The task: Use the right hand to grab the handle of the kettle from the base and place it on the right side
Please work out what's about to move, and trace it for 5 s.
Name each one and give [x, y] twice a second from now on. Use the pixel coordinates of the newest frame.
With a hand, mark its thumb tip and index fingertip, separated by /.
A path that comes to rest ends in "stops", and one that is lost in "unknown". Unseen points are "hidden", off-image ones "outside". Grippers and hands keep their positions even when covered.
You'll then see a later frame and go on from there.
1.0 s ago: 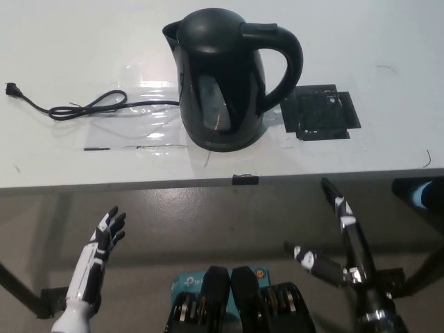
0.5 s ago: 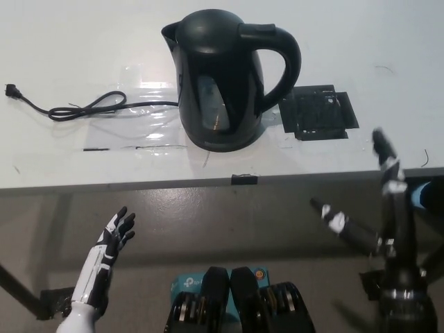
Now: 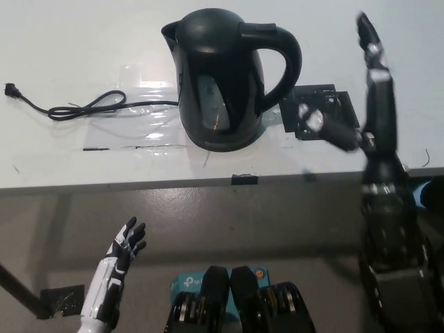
black electric kettle: [226, 78] [226, 78] [226, 78] [226, 78] [226, 78] [226, 78] [227, 77] [227, 65] [233, 28] [267, 5] [326, 19]
left robot hand: [127, 234]/[135, 218] [131, 241]/[139, 225] [129, 238]/[137, 222] [128, 236]/[136, 220] [129, 233]/[136, 217] [129, 231]/[137, 215] [129, 230]/[137, 214] [130, 227]/[137, 211] [129, 226]/[136, 210] stops
right robot hand: [302, 106]/[361, 13] [273, 46]/[305, 0] [273, 47]/[302, 0] [271, 54]/[305, 0] [272, 54]/[301, 0] [269, 53]/[295, 0] [273, 46]/[291, 0] [278, 38]/[291, 13] [289, 12]/[306, 5] [327, 0]/[348, 0] [381, 0]/[401, 0]

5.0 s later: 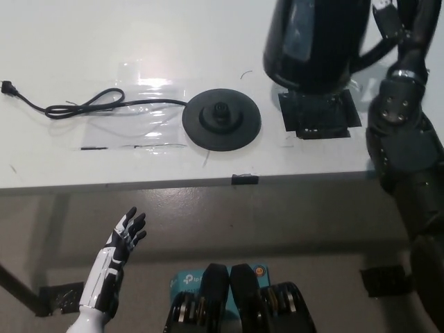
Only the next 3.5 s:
black electric kettle: [326, 19] [332, 57] [323, 76] [320, 78] stops
left robot hand: [126, 224]/[135, 208] [127, 224]/[135, 208] [127, 225]/[135, 210] [125, 227]/[134, 211] [121, 227]/[130, 211] [117, 227]/[125, 211] [119, 227]/[127, 211] [119, 232]/[128, 216]
right robot hand: [381, 0]/[401, 0] [387, 28]/[412, 8] [370, 47]/[413, 0] [364, 52]/[395, 1] [368, 66]/[384, 15] [372, 94]/[394, 37] [360, 158]/[426, 88] [321, 230]/[390, 162]

